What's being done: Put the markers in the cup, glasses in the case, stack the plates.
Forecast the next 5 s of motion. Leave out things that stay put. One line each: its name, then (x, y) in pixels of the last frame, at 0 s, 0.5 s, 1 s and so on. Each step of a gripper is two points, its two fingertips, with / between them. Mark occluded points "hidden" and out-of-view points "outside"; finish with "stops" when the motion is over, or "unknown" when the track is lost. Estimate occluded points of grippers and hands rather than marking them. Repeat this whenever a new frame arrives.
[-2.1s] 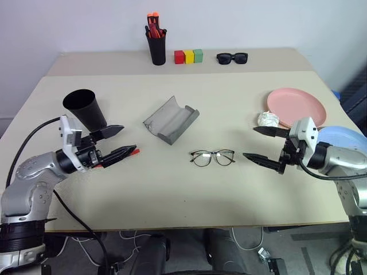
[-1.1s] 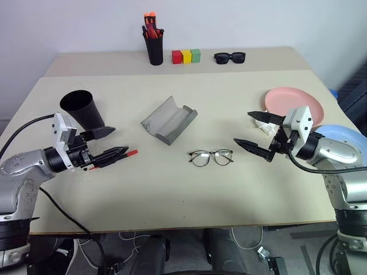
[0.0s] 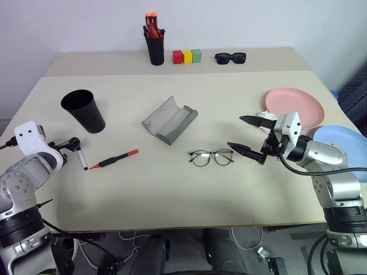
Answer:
white marker with black cap: (81, 156) (80, 156) (77, 161) (72, 160) (76, 91) (56, 70) (64, 79) (76, 97) (88, 111) stops
left gripper: (73, 140)/(79, 142) (71, 141)/(89, 142) (76, 144)/(81, 146) (85, 135)/(90, 137) (79, 57)/(87, 59) (53, 36)/(58, 38) (57, 48)/(64, 50) (61, 61)/(76, 63) (72, 76)/(94, 84) (102, 134)/(113, 154) (107, 150)/(115, 170)
right gripper: (239, 117)/(227, 143) (241, 117)/(228, 142) (244, 115)/(231, 140) (239, 113)/(228, 139) (241, 101)/(232, 129) (242, 100)/(232, 128) (243, 103)/(233, 129) (246, 105)/(235, 131) (247, 106)/(236, 132) (247, 117)/(238, 145) (247, 146)/(242, 177)

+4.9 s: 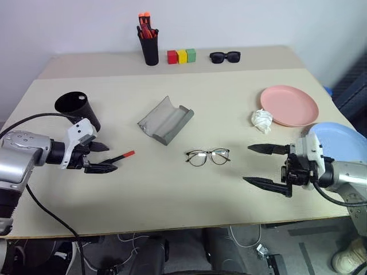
red and black marker: (114, 160) (114, 160) (116, 160) (114, 132) (82, 95) (50, 58) (89, 115) hidden (89, 115) stops
gray glasses case: (170, 121) (170, 121) (170, 121) (170, 121) (170, 121) (170, 121) (170, 121) (170, 121) (170, 121) (175, 119) (160, 123)
left gripper: (110, 149)/(118, 168) (99, 156)/(104, 176) (109, 159)/(112, 167) (111, 133)/(112, 136) (82, 99)/(85, 102) (53, 65)/(58, 68) (62, 74)/(88, 81) (102, 65)/(124, 78) (175, 113)/(192, 126) (184, 129)/(187, 132) (160, 131)/(163, 134)
right gripper: (247, 147)/(243, 178) (245, 142)/(240, 172) (246, 134)/(238, 165) (245, 128)/(236, 158) (245, 121)/(234, 150) (244, 114)/(232, 142) (244, 115)/(232, 143) (244, 113)/(232, 142) (247, 113)/(233, 140) stops

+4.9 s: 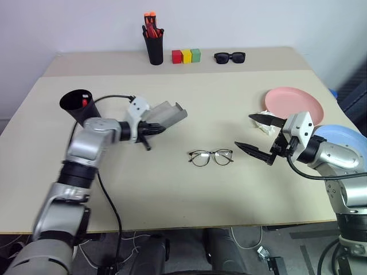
gray glasses case: (161, 119) (153, 137) (154, 139) (155, 141) (158, 140) (160, 139) (160, 139) (160, 139) (157, 141) stops
thin-framed clear eyeglasses: (211, 158) (211, 158) (209, 158) (207, 158) (209, 158) (212, 158) (213, 154) (213, 130) (153, 115) (143, 128) (151, 143)
blue plate: (346, 153) (346, 153) (343, 151) (340, 148) (343, 151) (346, 153) (346, 153) (346, 153) (341, 150) stops
left gripper: (163, 127)/(166, 129) (147, 147)/(151, 152) (144, 128)/(150, 141) (142, 109)/(149, 129) (137, 120)/(146, 142) (135, 129)/(146, 152) (132, 131)/(141, 154) (119, 133)/(130, 154) (109, 128)/(122, 147) (111, 130)/(125, 150) (116, 127)/(130, 146)
right gripper: (248, 116)/(235, 142) (247, 113)/(233, 141) (236, 120)/(225, 148) (224, 126)/(216, 155) (215, 136)/(211, 160) (211, 151)/(210, 154) (212, 147)/(212, 150) (215, 122)/(214, 125) (155, 108)/(154, 112) (145, 122)/(143, 125) (152, 138)/(151, 141)

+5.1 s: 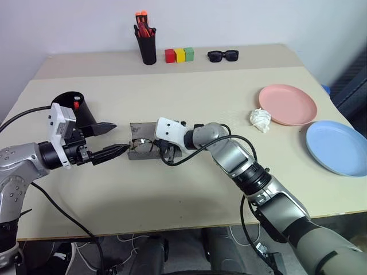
gray glasses case: (155, 141) (155, 141) (155, 147) (157, 147) (158, 147) (158, 147) (158, 149) (158, 153) stops
thin-framed clear eyeglasses: (153, 146) (154, 149) (155, 153) (157, 153) (159, 152) (159, 152) (159, 153) (159, 153) hidden hidden hidden
blue plate: (340, 149) (340, 149) (340, 149) (340, 149) (346, 152) stops
left gripper: (117, 125)/(131, 145) (115, 125)/(129, 146) (110, 126)/(124, 146) (108, 113)/(122, 133) (138, 110)/(140, 112) (156, 106)/(159, 107) (157, 126)/(159, 129) (152, 137)/(155, 139) (155, 145)/(158, 148) (159, 107)/(166, 122) (160, 100)/(168, 117)
right gripper: (154, 141)/(153, 144) (153, 144)/(151, 147) (156, 131)/(147, 140) (199, 103)/(187, 124) (209, 109)/(198, 134) (202, 127)/(195, 156) (202, 129)/(194, 158) (203, 126)/(195, 155) (206, 125)/(197, 152) (245, 109)/(229, 132) (286, 120)/(273, 135)

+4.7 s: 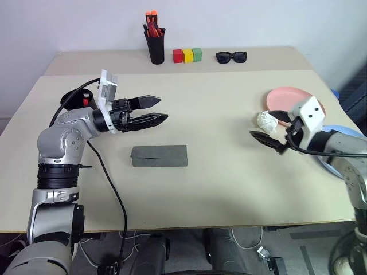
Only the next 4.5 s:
blue plate: (346, 152) (350, 150) (355, 138) (355, 96) (303, 101) (298, 102) (294, 103) stops
crumpled white tissue: (265, 121) (265, 121) (265, 121) (265, 121) (265, 121) (264, 121) (263, 121) (265, 115) (272, 111) (280, 106)
left gripper: (161, 100)/(169, 116) (159, 100)/(168, 117) (157, 101)/(168, 118) (156, 99)/(167, 116) (153, 97)/(165, 114) (153, 97)/(165, 114) (154, 97)/(166, 113) (155, 99)/(167, 114) (153, 105)/(165, 120) (152, 111)/(163, 125)
right gripper: (268, 112)/(249, 132) (298, 124)/(289, 138) (326, 125)/(324, 133) (329, 90)/(327, 96) (283, 95)/(280, 101) (277, 101)/(272, 108) (271, 107)/(264, 116) (268, 107)/(260, 116) (268, 99)/(257, 109) (267, 90)/(254, 102)

